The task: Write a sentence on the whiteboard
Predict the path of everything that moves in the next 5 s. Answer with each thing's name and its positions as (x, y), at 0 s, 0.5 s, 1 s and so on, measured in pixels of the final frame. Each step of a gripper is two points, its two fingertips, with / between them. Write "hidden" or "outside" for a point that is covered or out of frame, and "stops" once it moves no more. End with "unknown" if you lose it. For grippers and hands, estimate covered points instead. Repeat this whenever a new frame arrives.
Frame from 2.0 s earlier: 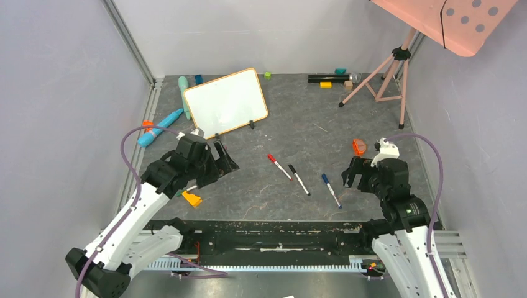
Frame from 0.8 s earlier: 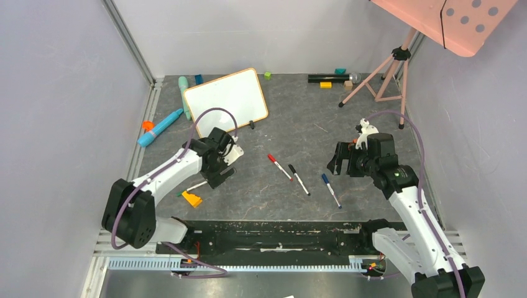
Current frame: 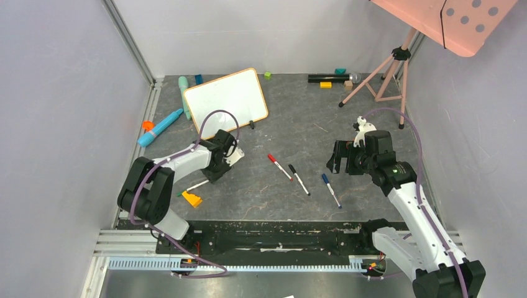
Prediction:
green marker with white barrel: (194, 188) (196, 188) (200, 157) (223, 149) (249, 146) (275, 144) (282, 131) (281, 120) (280, 120) (278, 122) (284, 133)
green marker cap: (181, 194) (183, 197) (192, 167) (218, 161) (247, 161) (277, 161) (281, 151) (277, 141) (276, 141) (274, 141) (274, 148)
robot's left gripper: (205, 173)/(211, 180) (209, 178)/(209, 178) (212, 144)/(212, 144) (243, 118)/(243, 118) (270, 121)/(270, 121) (265, 124)/(273, 127) (254, 138)/(263, 144) (263, 137)/(267, 145) (276, 141)/(278, 147) (281, 144)/(281, 145) (280, 152)/(280, 152)
robot's right gripper: (328, 164)/(350, 164) (328, 161)/(350, 160) (325, 158)/(347, 156) (301, 149)/(319, 143) (272, 134)/(282, 125) (269, 135)/(269, 135) (277, 126)/(277, 126) (276, 112)/(276, 112) (274, 112)/(274, 112) (271, 115)/(271, 115) (271, 121)/(285, 113)

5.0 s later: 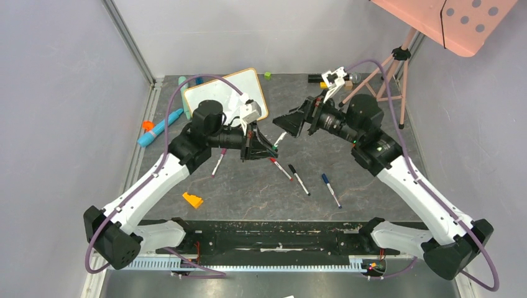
green marker with white barrel: (285, 134) (272, 164) (273, 166) (274, 166) (276, 166) (289, 156) (302, 147) (315, 139) (322, 144) (322, 143) (319, 139)
green marker cap: (274, 148) (258, 169) (258, 170) (257, 170) (256, 171) hidden hidden hidden hidden hidden hidden
robot's left gripper: (278, 153)/(278, 153) (261, 173)/(261, 173) (260, 173)/(260, 173) (259, 173)/(259, 173) (258, 174)/(258, 174) (258, 173)/(258, 173) (251, 175)/(251, 175) (259, 168)/(259, 168) (261, 167)/(261, 167) (252, 165)/(265, 168) (224, 138)/(244, 138)
robot's right gripper: (274, 119)/(288, 111) (270, 153)/(279, 146) (266, 163)/(272, 157) (266, 171)/(270, 167) (265, 169)/(266, 169) (268, 168)/(269, 168) (290, 157)/(291, 156) (312, 137)/(313, 137) (319, 143)/(320, 143) (319, 141)/(320, 141) (316, 138)/(316, 138)

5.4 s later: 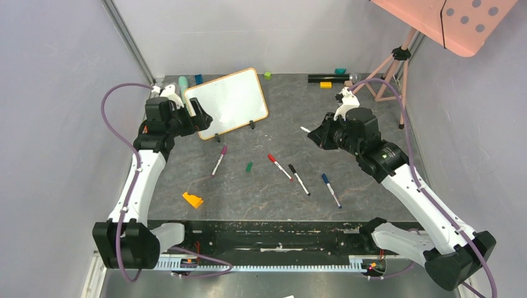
green marker with white barrel: (316, 136) (312, 132) (307, 127) (305, 123) (304, 123) (304, 123) (304, 122) (304, 120) (306, 121) stops
orange-framed whiteboard: (226, 104) (226, 104) (226, 104) (226, 104) (226, 104) (227, 104) (230, 105) (232, 106) (244, 118) (258, 131) (266, 137)
magenta-capped marker: (219, 161) (219, 161) (219, 161) (219, 161) (219, 161) (219, 161) (219, 161) (219, 161) (226, 168) (232, 176) (234, 179)
robot's left gripper: (191, 124)/(211, 118) (178, 113)/(199, 108) (169, 99)/(188, 92) (174, 102)/(185, 91) (184, 107)/(192, 100) (189, 97)/(193, 97) (192, 93)/(193, 94) (195, 96)/(195, 96) (208, 107)/(208, 107) (224, 118)/(224, 118) (232, 123)/(232, 123)
robot's right gripper: (311, 134)/(311, 134) (306, 129)/(307, 129) (301, 125)/(302, 125) (299, 123)/(299, 123) (299, 122)/(299, 122) (297, 122)/(298, 122) (297, 119)/(298, 119) (298, 118)/(299, 118) (300, 120)/(301, 120) (303, 122)/(303, 122) (304, 124)/(305, 123)

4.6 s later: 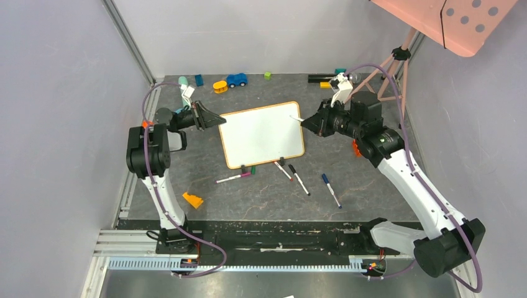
green marker with white barrel: (307, 122) (308, 123) (310, 124) (311, 124) (311, 124) (311, 124) (311, 125) (311, 126) (312, 127) (319, 128) (328, 129)
orange-framed whiteboard: (262, 135) (268, 138) (274, 142) stops
robot's left gripper: (226, 120)/(226, 120) (236, 125)/(236, 125) (240, 128)/(240, 128) (238, 128)/(238, 128) (233, 126)/(233, 128) (217, 114)/(219, 118) (195, 105)/(202, 105) (181, 140)/(200, 133) (189, 144)/(205, 134) (207, 132)/(222, 126) (206, 133)/(222, 127)
robot's right gripper: (303, 122)/(304, 122) (305, 124)/(305, 124) (306, 124)/(307, 124) (308, 123)/(308, 123) (308, 123)/(308, 122) (308, 122)/(309, 122) (307, 123)/(308, 123) (306, 127)/(307, 126) (307, 126)/(308, 126) (315, 127)/(316, 127) (323, 127)/(324, 127)

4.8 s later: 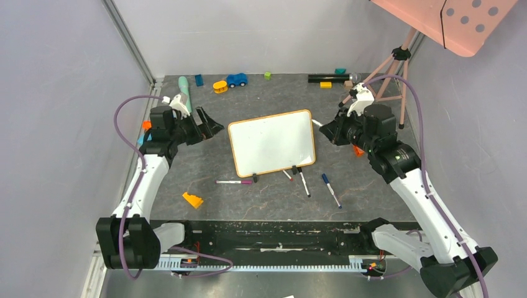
robot's left gripper: (206, 133)/(222, 127) (206, 132)/(222, 125) (206, 139)/(223, 135) (223, 142)/(237, 141) (231, 142)/(243, 141) (232, 138)/(243, 138) (234, 136)/(244, 135) (228, 132)/(235, 129) (227, 130)/(233, 129) (222, 129)/(230, 129) (229, 136)/(235, 136)

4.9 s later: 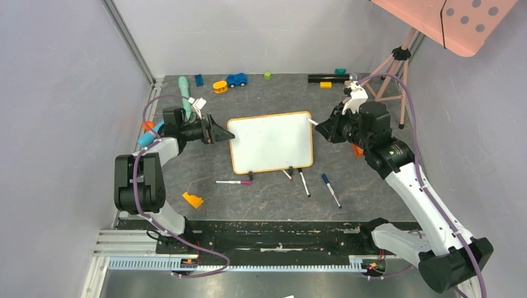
green marker with white barrel: (323, 128) (323, 128) (327, 127) (335, 123) (361, 121) (369, 121) (361, 122) (346, 124) (343, 123) (343, 116) (343, 100)
robot's left gripper: (228, 136)/(234, 136) (237, 139)/(240, 140) (237, 147)/(239, 148) (237, 148)/(239, 149) (236, 146)/(239, 148) (234, 145)/(240, 148) (232, 144)/(239, 147) (230, 140)/(234, 142) stops
robot's right gripper: (318, 126)/(319, 126) (318, 126)/(318, 126) (319, 125)/(320, 125) (323, 123)/(323, 123) (360, 114)/(361, 114) (386, 116)/(387, 116) (362, 116)/(363, 117) (338, 121)/(339, 121) (339, 118)/(340, 118) (338, 120)/(339, 120) (338, 98)/(339, 98)

